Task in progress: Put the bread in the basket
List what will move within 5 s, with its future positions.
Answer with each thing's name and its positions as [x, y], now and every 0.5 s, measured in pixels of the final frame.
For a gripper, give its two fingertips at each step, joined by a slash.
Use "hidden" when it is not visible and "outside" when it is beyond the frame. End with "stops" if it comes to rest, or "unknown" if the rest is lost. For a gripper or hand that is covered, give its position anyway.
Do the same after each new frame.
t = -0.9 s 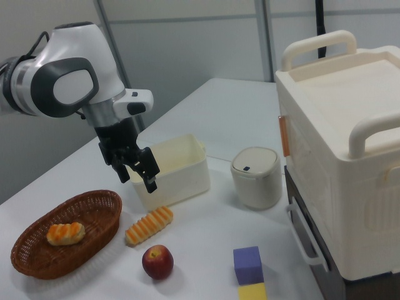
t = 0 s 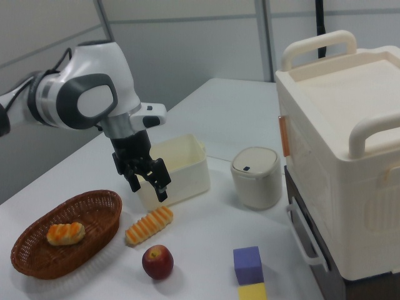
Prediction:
long striped bread: [149, 226] [149, 226] [149, 226] [149, 226] [151, 226] [144, 226] [119, 229] [94, 231] [89, 232] stops
gripper: [163, 200]/[138, 191] [154, 203]/[130, 194] [149, 215]/[128, 206] [155, 225]/[134, 216] [157, 228]/[145, 223] [153, 225]/[144, 221] [119, 214]/[109, 212] [84, 207]/[68, 205] [107, 193]/[87, 189] [168, 187]/[147, 180] [180, 194]/[159, 184]

